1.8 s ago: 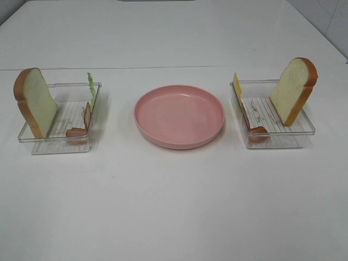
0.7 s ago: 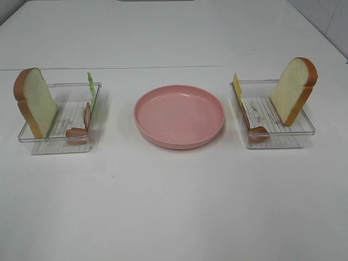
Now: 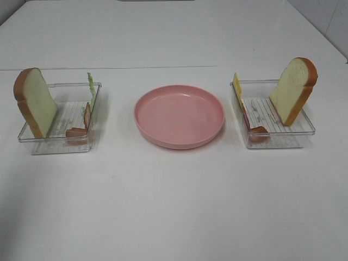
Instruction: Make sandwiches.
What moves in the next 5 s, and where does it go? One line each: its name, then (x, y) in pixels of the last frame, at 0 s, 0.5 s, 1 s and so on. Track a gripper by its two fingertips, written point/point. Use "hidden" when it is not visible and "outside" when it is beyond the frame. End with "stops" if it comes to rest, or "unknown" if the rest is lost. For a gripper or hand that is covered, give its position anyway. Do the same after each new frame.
white bread slice: (36, 103) (36, 103) (36, 103) (36, 103) (37, 103) (39, 103) (33, 82) (22, 28) (95, 32) (163, 49) (181, 83)
left gripper: outside outside (0, 73)/(13, 68) (0, 82)/(43, 76) (11, 86)/(43, 81) (22, 90)/(42, 86) (16, 68)/(34, 65) outside outside (146, 37)/(160, 28) (165, 75)/(178, 66)

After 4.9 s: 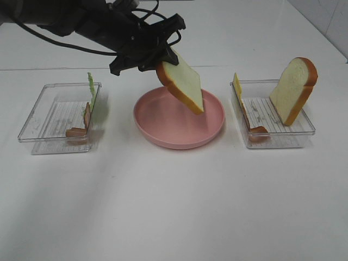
white bread slice: (181, 82) (181, 91) (180, 99) (183, 101) (190, 108) (186, 111) (182, 115) stops
left gripper: (165, 73)/(178, 64) (164, 83)/(177, 74) (164, 92)/(176, 84) (167, 94)/(178, 84) (172, 101)/(182, 91) (158, 97)/(182, 84) (145, 93)/(182, 78) (128, 63)/(174, 55) (119, 30)/(167, 29) outside outside

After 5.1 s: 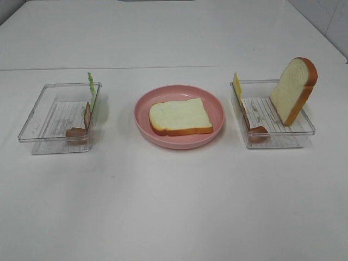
green lettuce leaf: (92, 96) (92, 96) (92, 96) (92, 96) (92, 96) (92, 96) (100, 95) (137, 85) (173, 75) (199, 86) (199, 106)
left gripper: outside (0, 26)/(43, 23) (31, 50)/(79, 46) (58, 72)/(108, 67) (69, 83)/(115, 76) (81, 91)/(116, 86) (102, 89)/(107, 88) (136, 77)/(141, 76) (171, 66)/(175, 64) (194, 79)/(198, 76) (190, 101)/(194, 98)

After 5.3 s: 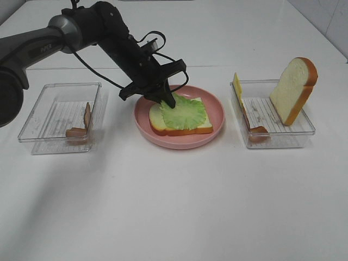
green lettuce leaf: (183, 111) (176, 109) stops
left gripper: (171, 107)/(175, 105) (159, 95)/(196, 82) (135, 51)/(178, 40) (97, 43)/(148, 40) (57, 51)/(114, 54) (36, 63)/(96, 70) (46, 87)/(103, 95) (57, 104)/(111, 108) (63, 114)/(116, 116) (72, 119)/(110, 120) (84, 121)/(97, 122)

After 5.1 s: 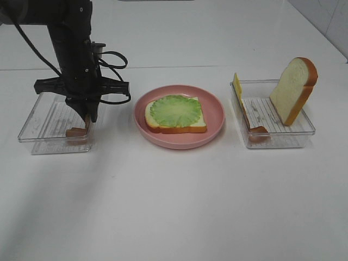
brown bacon strip: (83, 125) (86, 117) (102, 71) (136, 52) (176, 66) (198, 86) (188, 103) (176, 105) (170, 110) stops
left gripper: (86, 121)/(94, 122) (88, 110)/(92, 109) (99, 60)/(103, 59) (130, 40)/(135, 39) (172, 54)/(176, 52) (191, 76)/(195, 74) (174, 98)/(178, 96) (157, 98)/(170, 97) (145, 100)/(179, 96) (137, 67)/(181, 63) (84, 49)/(134, 50)

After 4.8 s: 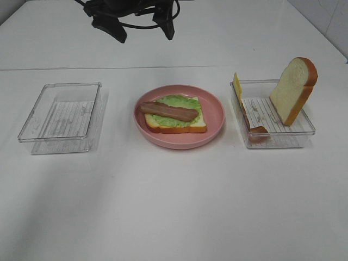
left gripper: (123, 43)/(170, 40) (26, 59)/(80, 66) outside outside outside outside outside outside outside outside outside

